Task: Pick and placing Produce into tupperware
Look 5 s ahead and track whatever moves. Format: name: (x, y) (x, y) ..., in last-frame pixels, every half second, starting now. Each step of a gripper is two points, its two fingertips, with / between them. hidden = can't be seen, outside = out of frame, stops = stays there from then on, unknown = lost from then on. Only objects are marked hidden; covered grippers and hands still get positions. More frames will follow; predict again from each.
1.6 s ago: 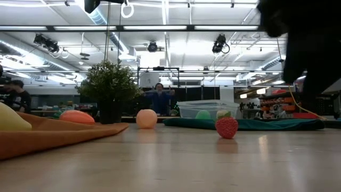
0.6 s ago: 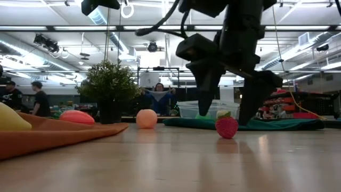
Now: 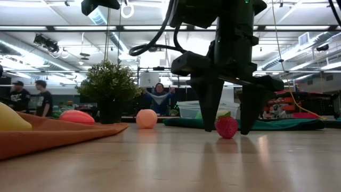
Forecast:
red toy strawberry: (226, 126) (225, 126) (224, 127) (220, 118) (211, 95) (205, 75) (204, 70) (206, 80) (208, 96) (210, 106) (212, 110)
robot's right gripper: (211, 131)/(241, 134) (218, 132)/(238, 134) (217, 131)/(230, 133) (219, 131)/(230, 133) (200, 90)/(209, 94) (195, 66)/(202, 69) (200, 71)/(205, 74) (203, 75)/(208, 78) (203, 98)/(208, 100) (207, 106)/(212, 107) (208, 111)/(213, 112)

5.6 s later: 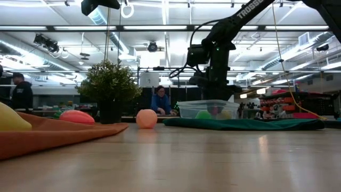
robot's left gripper: (120, 7)/(120, 6) (120, 7)/(120, 7) (120, 7)/(120, 6) (115, 6)/(115, 5) outside outside (67, 34)/(67, 13) (10, 78)/outside (19, 75)/(11, 47) (13, 91)/(14, 69) outside
robot's right gripper: (210, 111)/(216, 112) (209, 109)/(217, 110) (219, 81)/(226, 84) (233, 53)/(239, 58) (240, 34)/(248, 41) (278, 15)/(285, 25) (294, 7)/(298, 18) (290, 8)/(298, 19) (290, 6)/(303, 22) (293, 8)/(304, 23) (298, 8)/(309, 24)

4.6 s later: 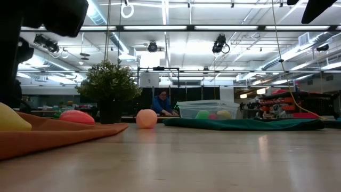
robot's left gripper: outside outside outside outside outside outside (19, 86)/(7, 74) (24, 100)/outside (14, 118)/outside (15, 125)/outside (9, 133)/outside

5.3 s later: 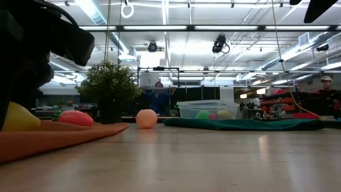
yellow toy lemon: (9, 121) (11, 117) (14, 114) (89, 79) (171, 42) (202, 31) (204, 49) (203, 74) (202, 85) (208, 94) (206, 97)
robot's left gripper: (9, 131)/outside (15, 119)/outside (16, 119)/outside (78, 92)/(74, 84) (175, 46)/(185, 35) (200, 37)/(211, 27) (201, 50)/(211, 42) (200, 78)/(211, 74) (200, 85)/(209, 82) (205, 94)/(214, 92) (203, 97)/(212, 95)
robot's right gripper: (297, 8)/(308, 23) (297, 8)/(308, 23) (307, 4)/(316, 20) outside outside outside outside outside outside/(273, 6) outside/(270, 7) outside/(270, 7)

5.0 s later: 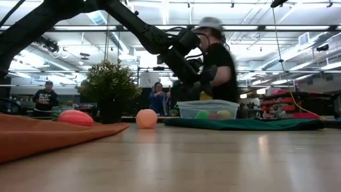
yellow toy lemon: (206, 97) (202, 103) (201, 111) (201, 116) stops
robot's left gripper: (203, 97)/(212, 95) (199, 105)/(208, 103) (196, 107)/(207, 106) (200, 102)/(212, 99) (198, 54)/(207, 46) (136, 57)/(138, 50) (101, 77)/(88, 71) (86, 94)/(66, 87) (75, 96)/(59, 90) (91, 99)/(68, 95) (85, 111)/(59, 110)
robot's right gripper: outside/(270, 7) outside/(270, 7) outside/(270, 6) outside/(270, 5) outside/(275, 3) outside/(277, 4) outside/(279, 4) outside/(279, 2) outside/(278, 1) outside/(277, 0) outside

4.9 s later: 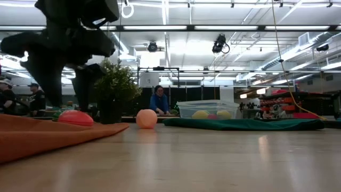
orange toy carrot with green top: (74, 119) (73, 119) (73, 119) (74, 118) (94, 102) (150, 94) (198, 113) (199, 121) stops
robot's left gripper: (85, 108)/(59, 106) (82, 120)/(56, 120) (85, 119)/(65, 119) (77, 131)/(61, 131) (95, 116)/(82, 114) (166, 63)/(165, 57) (198, 42)/(202, 36) (202, 54)/(203, 52) (202, 54)/(203, 53) (187, 33)/(187, 33) (152, 61)/(152, 61)

